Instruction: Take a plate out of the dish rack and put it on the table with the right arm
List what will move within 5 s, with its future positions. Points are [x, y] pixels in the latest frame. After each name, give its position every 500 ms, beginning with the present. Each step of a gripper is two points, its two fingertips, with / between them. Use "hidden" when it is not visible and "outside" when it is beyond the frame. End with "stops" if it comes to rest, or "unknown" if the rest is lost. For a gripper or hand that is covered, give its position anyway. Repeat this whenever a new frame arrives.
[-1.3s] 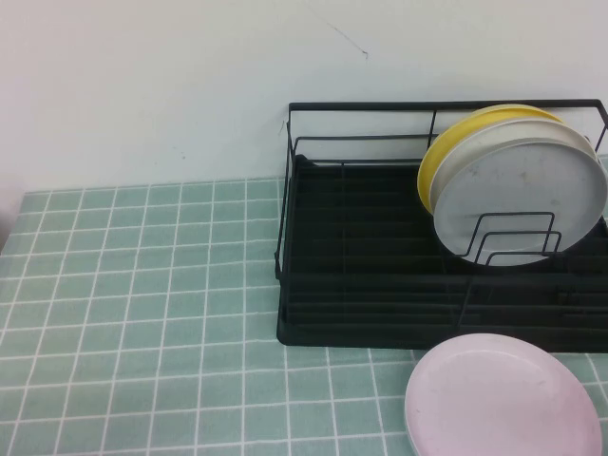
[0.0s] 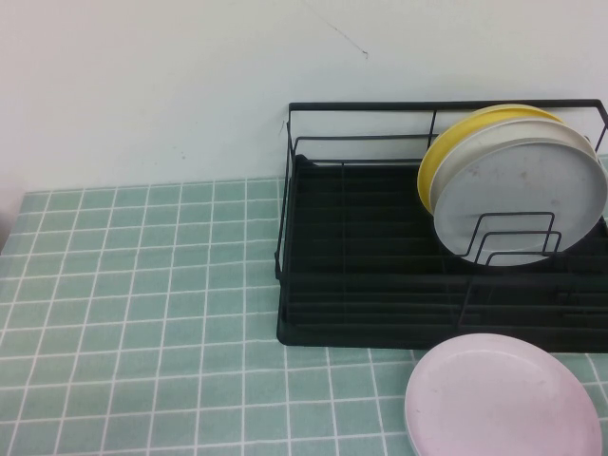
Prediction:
gray plate: [521, 202] [521, 202] [521, 202] [521, 202] [521, 204] [521, 205] [540, 202] [565, 198] [589, 195] [542, 333] [513, 389]
robot's right gripper: outside outside outside outside [590, 160]/[606, 136] [550, 161]/[563, 137] [553, 162]/[566, 141] [590, 103]/[593, 100] outside outside [603, 394]/[604, 394]

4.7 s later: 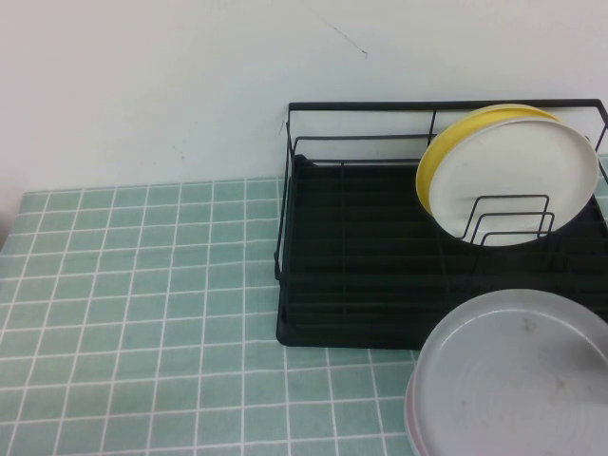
gray plate: [521, 381] [508, 394] [506, 398] [501, 406] [495, 407] stops
robot's right gripper: outside [598, 400]/[599, 400] [592, 402]/[597, 402] [584, 409]/[598, 409] outside outside outside outside outside stops

